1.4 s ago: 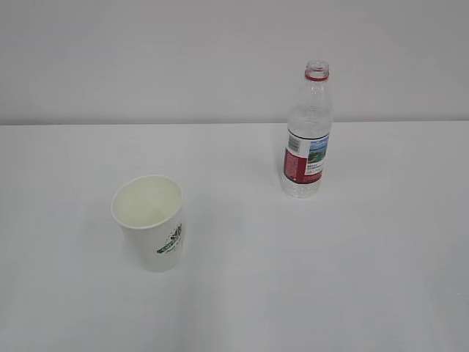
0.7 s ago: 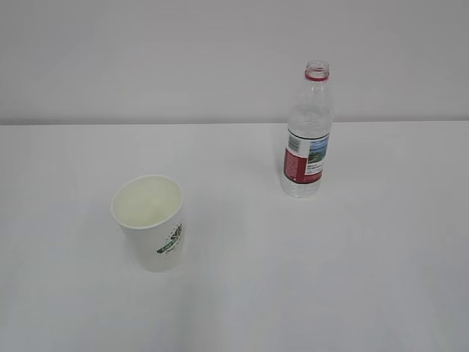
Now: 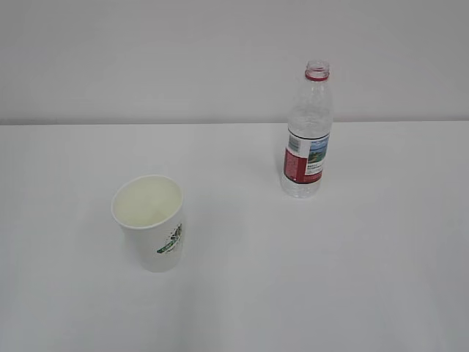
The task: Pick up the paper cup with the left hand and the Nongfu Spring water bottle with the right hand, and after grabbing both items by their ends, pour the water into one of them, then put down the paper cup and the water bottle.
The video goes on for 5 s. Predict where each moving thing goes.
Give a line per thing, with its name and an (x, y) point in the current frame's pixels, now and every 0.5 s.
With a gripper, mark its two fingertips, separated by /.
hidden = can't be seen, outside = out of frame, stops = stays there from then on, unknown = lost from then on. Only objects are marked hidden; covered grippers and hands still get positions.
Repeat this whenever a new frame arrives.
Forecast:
robot's left gripper: outside outside outside outside outside outside outside outside outside outside outside/(5, 98)
robot's right gripper: outside outside outside outside outside outside outside outside outside outside (437, 91)/outside

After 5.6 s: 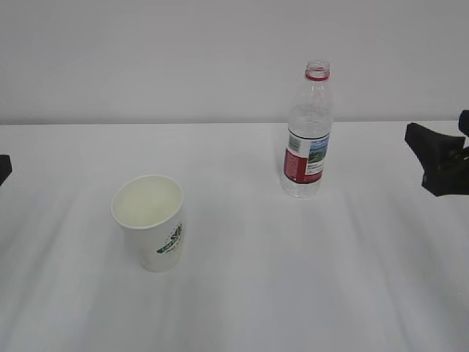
robot's left gripper: outside/(2, 161) outside (23, 231)/(51, 251) (47, 258)/(71, 283) (61, 266)/(87, 288) (55, 262)/(91, 293) (57, 262)/(88, 291) stops
robot's right gripper: (410, 141)/(455, 126) (408, 212)/(451, 198) (395, 243)/(434, 225) (393, 244)/(431, 225) (393, 244)/(431, 225) (391, 245)/(431, 225) (386, 248)/(430, 225) (377, 258)/(417, 228) (377, 257)/(414, 229) (368, 224)/(406, 199) (342, 214)/(375, 192)

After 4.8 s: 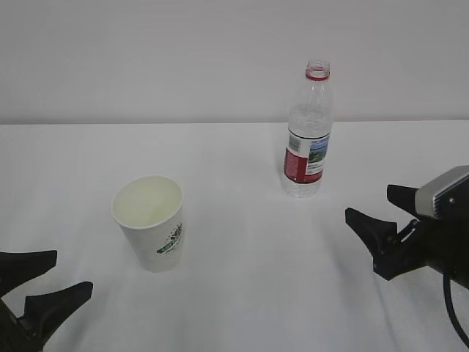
clear water bottle with red label: (308, 133) (308, 133) (308, 133) (308, 133) (308, 133) (308, 133) (308, 133) (307, 132) (302, 130) (297, 128) (293, 128)
robot's right gripper: (350, 223)/(385, 200) (333, 207)/(365, 186) (328, 210)/(358, 189) (328, 210)/(358, 190) (321, 188)/(351, 170) (312, 182)/(340, 162) (306, 183)/(333, 164) (297, 181)/(322, 164) (292, 180)/(316, 163) (275, 172)/(299, 156) (270, 178)/(296, 161)

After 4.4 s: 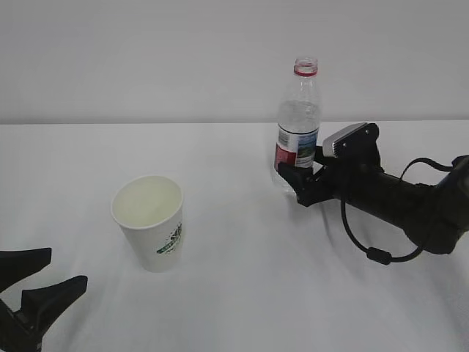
clear water bottle with red label: (298, 128) (294, 128) (290, 127) (286, 127) (286, 128) (287, 130) (294, 134) (317, 115) (349, 101) (363, 101) (368, 102)
robot's left gripper: (52, 260)/(81, 282) (52, 260)/(81, 282) (52, 260)/(81, 282) (52, 260)/(81, 282) (52, 260)/(81, 282) (52, 260)/(81, 282) (52, 260)/(81, 282) (52, 260)/(80, 282) (51, 259)/(81, 282) (75, 256)/(108, 285) (99, 242)/(128, 272)
robot's right gripper: (279, 173)/(303, 157) (272, 175)/(298, 159) (270, 175)/(296, 157) (260, 167)/(286, 149) (263, 166)/(284, 151) (263, 167)/(283, 152) (271, 179)/(292, 164) (284, 161)/(308, 144) (310, 157)/(338, 136) (326, 160)/(356, 138) (327, 160)/(356, 138)

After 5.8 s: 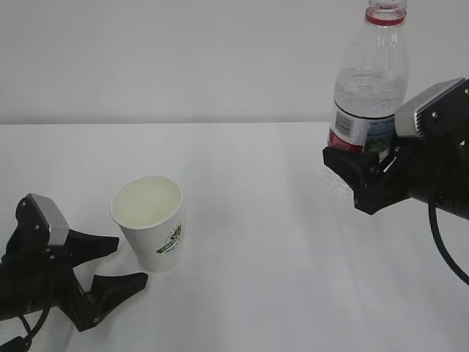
white paper cup with green logo: (149, 221) (149, 221) (149, 221) (149, 221) (150, 221) (152, 218) (160, 217) (158, 212) (155, 211) (146, 216) (145, 227)
robot's left gripper: (117, 248)/(142, 279) (130, 247)/(155, 277) (135, 243)/(159, 275) (135, 242)/(159, 274) (135, 236)/(159, 268) (141, 220)/(165, 251) (153, 217)/(178, 247) (156, 215)/(182, 243) (159, 217)/(180, 241) (149, 217)/(171, 243) (157, 240)/(174, 272)

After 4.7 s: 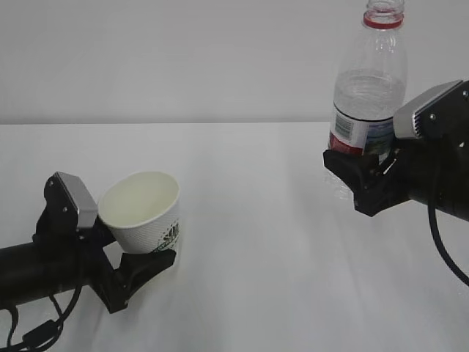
white paper cup with green logo: (142, 219) (147, 232) (188, 234) (239, 238) (259, 232) (263, 219) (268, 205) (270, 200) (271, 197) (273, 193) (274, 183)
clear water bottle with red label: (367, 106) (369, 108) (369, 109) (369, 108) (369, 106) (368, 103) (367, 99) (362, 94) (357, 87) (352, 81) (349, 81)
robot's left gripper: (150, 226)/(170, 254) (160, 245)/(176, 279) (191, 236)/(205, 277) (257, 234)/(270, 282) (263, 250)/(274, 299) (271, 241)/(281, 291) (271, 213)/(285, 256) (270, 209)/(285, 251) (272, 214)/(285, 258) (271, 196)/(286, 238) (272, 189)/(289, 228)
robot's right gripper: (327, 163)/(356, 141) (329, 161)/(359, 139) (332, 168)/(361, 145) (332, 167)/(361, 145) (331, 164)/(359, 139) (333, 168)/(357, 134) (343, 144)/(369, 105) (352, 136)/(375, 95) (356, 129)/(378, 87) (356, 103)/(376, 59) (358, 96)/(375, 51)

